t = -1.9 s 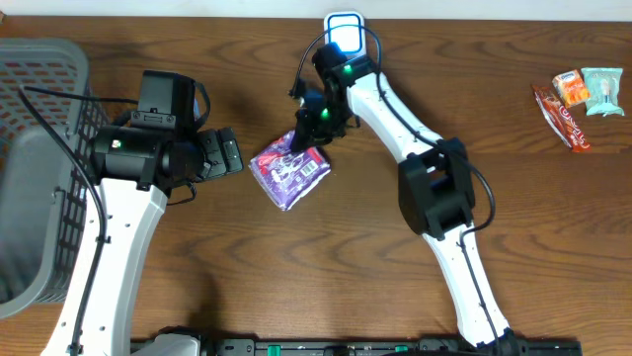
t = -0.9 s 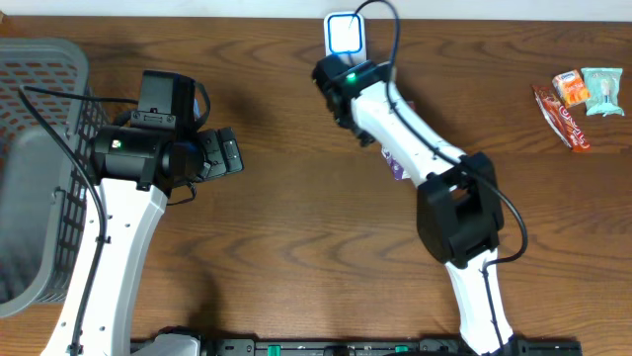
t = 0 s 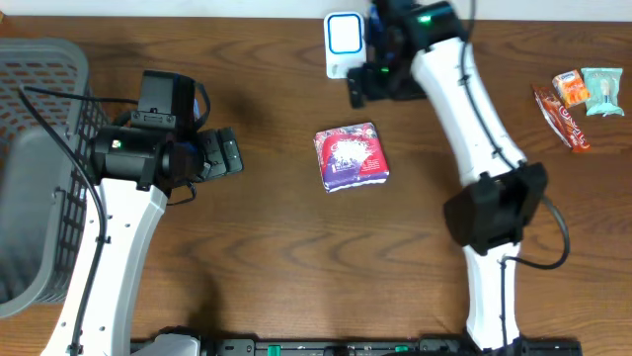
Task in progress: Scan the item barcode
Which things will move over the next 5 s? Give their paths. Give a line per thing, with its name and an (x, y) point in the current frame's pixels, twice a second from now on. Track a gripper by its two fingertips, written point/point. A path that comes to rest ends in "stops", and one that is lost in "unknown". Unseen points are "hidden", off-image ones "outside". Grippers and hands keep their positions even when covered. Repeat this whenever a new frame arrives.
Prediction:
purple and red packet: (352, 156) (352, 156) (347, 95) (346, 37) (343, 32) (423, 41) (535, 54) (548, 92) (553, 107) stops
right gripper: (355, 107)/(355, 73) (358, 151)/(373, 154) (354, 102)/(358, 105) (354, 44)/(357, 48) (351, 42)/(354, 47) (430, 52)/(433, 57) (543, 59)/(549, 66) (555, 72)/(576, 92) (533, 98)/(559, 113) (485, 157)/(502, 166) (448, 216)/(454, 234)

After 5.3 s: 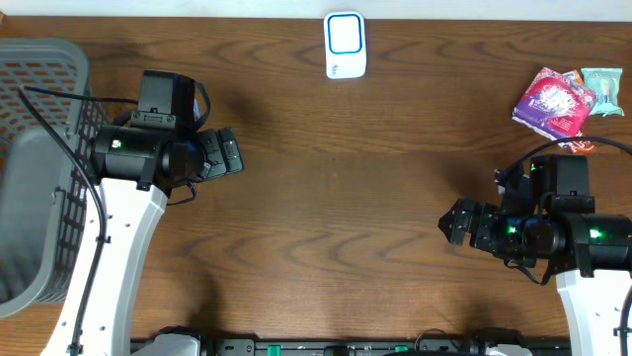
right gripper: (441, 221)/(447, 237) (441, 210)/(447, 230) (435, 195)/(448, 218) (432, 199)/(467, 202) (430, 204)/(486, 185) (441, 207)/(501, 196) (454, 202)/(515, 199) stops

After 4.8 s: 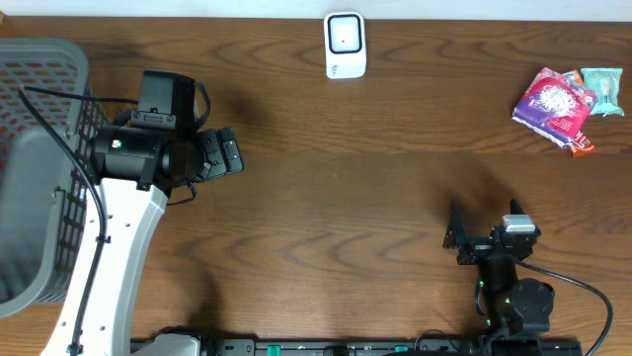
left gripper: (231, 134)/(239, 165) (231, 134)/(239, 165) (227, 147)/(234, 178) (221, 168)/(229, 193) (210, 210)/(224, 206) (189, 204)/(224, 201) (168, 197)/(224, 195) (170, 199)/(226, 198) stops

